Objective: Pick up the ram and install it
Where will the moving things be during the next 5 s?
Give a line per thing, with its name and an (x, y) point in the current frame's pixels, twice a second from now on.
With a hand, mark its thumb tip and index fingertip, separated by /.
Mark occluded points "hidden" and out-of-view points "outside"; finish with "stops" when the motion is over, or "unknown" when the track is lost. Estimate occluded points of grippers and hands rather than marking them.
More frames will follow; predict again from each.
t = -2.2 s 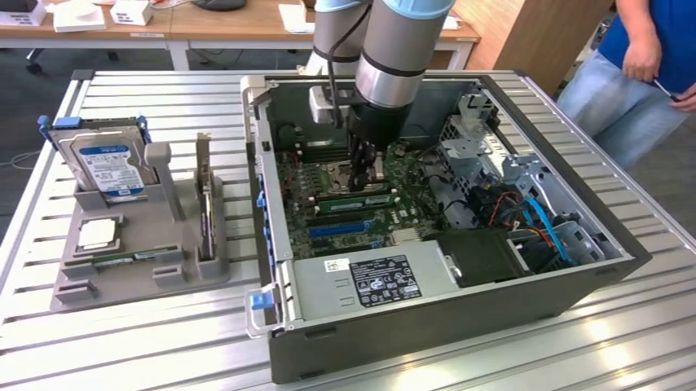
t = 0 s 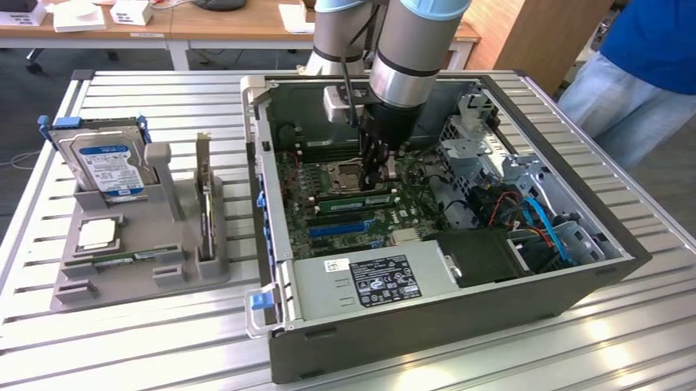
human hand on the left: outside outside outside outside outside outside (693, 47)/(689, 56) (692, 54)/(686, 64) (692, 61)/(683, 72) stops

